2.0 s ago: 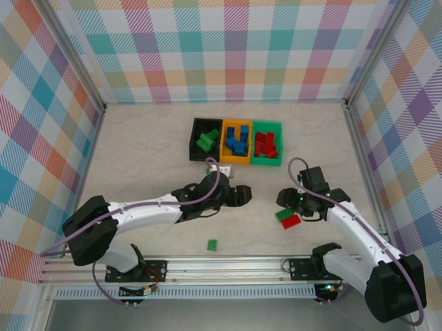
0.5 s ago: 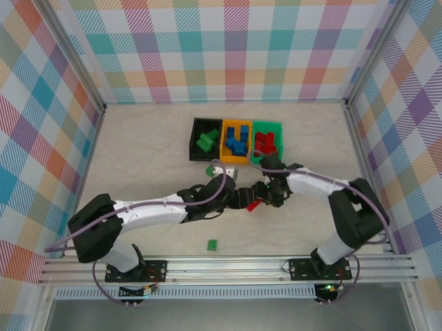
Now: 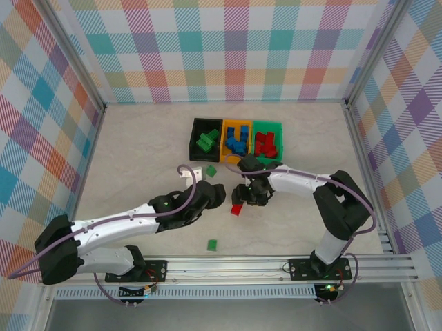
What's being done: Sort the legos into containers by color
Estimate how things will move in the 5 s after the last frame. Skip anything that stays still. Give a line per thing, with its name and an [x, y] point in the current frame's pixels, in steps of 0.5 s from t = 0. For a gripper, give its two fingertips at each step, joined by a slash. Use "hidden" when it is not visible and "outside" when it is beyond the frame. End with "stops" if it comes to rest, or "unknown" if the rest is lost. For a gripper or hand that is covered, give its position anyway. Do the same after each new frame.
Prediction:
red lego brick: [237, 208] [234, 212] [236, 212] [235, 208] [246, 183] [259, 152] [263, 139] [262, 139] [262, 139] hidden hidden
robot's left gripper: [204, 191]/[220, 188] [186, 192]/[203, 188] [184, 195]/[201, 190] [184, 195]/[201, 191] [187, 198]/[204, 194] [193, 203]/[209, 199] [192, 205]/[209, 202] [182, 204]/[199, 200] [177, 206]/[192, 201] [176, 209]/[192, 204] [183, 214]/[199, 210]
robot's right gripper: [236, 204]/[250, 204] [233, 209]/[248, 209] [230, 213]/[244, 212] [231, 210]/[238, 210] [238, 182]/[245, 182] [260, 137]/[269, 140] [255, 162]/[268, 164] [249, 189]/[271, 188] [251, 192]/[268, 190] [249, 190]/[262, 188] [215, 153]/[228, 151]

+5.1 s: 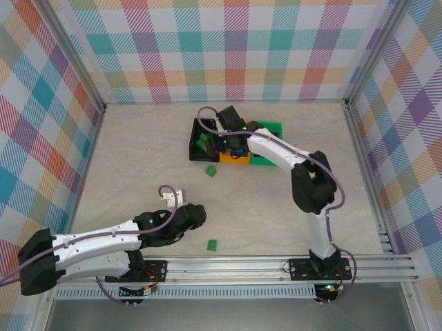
robot's left gripper: [184, 214]/[200, 210] [183, 216]/[199, 211] [179, 215]/[200, 209] [182, 197]/[204, 191] [199, 182]/[219, 178] [201, 172]/[220, 169] [205, 173]/[218, 172] [205, 176]/[214, 175] [206, 169]/[216, 169] [205, 172]/[214, 172] [205, 174]/[212, 174]
robot's right gripper: [210, 148]/[223, 145] [193, 126]/[208, 123] [202, 147]/[220, 141] [230, 177]/[249, 171] [254, 190]/[275, 185] [263, 195]/[285, 191] stops

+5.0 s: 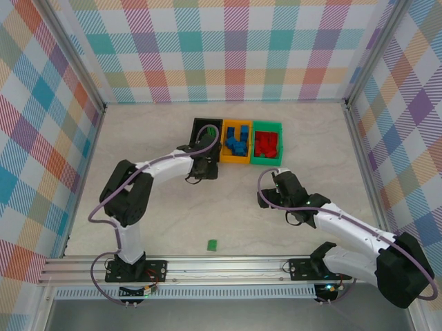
small green lego brick: hidden [211, 170] [211, 170] [210, 170] hidden [212, 151] stops
robot's left gripper: [205, 174]/[212, 174] [201, 167]/[218, 167] [203, 166]/[218, 167] [206, 168]/[215, 168] [208, 149]/[217, 149] [199, 140]/[218, 141] [182, 154]/[205, 154] [170, 176]/[193, 173] [168, 179]/[191, 176] [167, 183]/[189, 179] [163, 194]/[185, 189]
robot's right gripper: [262, 195]/[283, 191] [262, 195]/[283, 192] [262, 195]/[283, 191] [262, 195]/[283, 191] [262, 195]/[283, 191] [253, 201]/[272, 197] [217, 250]/[234, 238] [208, 258]/[226, 243] [211, 249]/[220, 242] [210, 237]/[218, 233] [210, 169]/[218, 167]

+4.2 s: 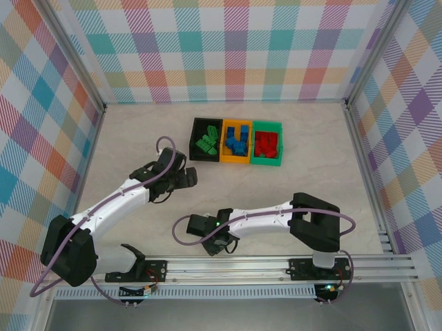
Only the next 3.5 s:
robot's left gripper: [168, 179]/[190, 176] [165, 187]/[188, 183] [163, 196]/[185, 190] [158, 197]/[179, 191] [152, 193]/[173, 186] [129, 178]/[151, 164] [121, 177]/[144, 166] [131, 171]/[155, 165]
robot's right gripper: [212, 247]/[219, 241] [211, 215]/[218, 211] [204, 147]/[211, 146] [193, 137]/[205, 134] [208, 149]/[225, 142] [259, 165]/[284, 157] [298, 167]/[323, 170] [296, 161]/[319, 163]

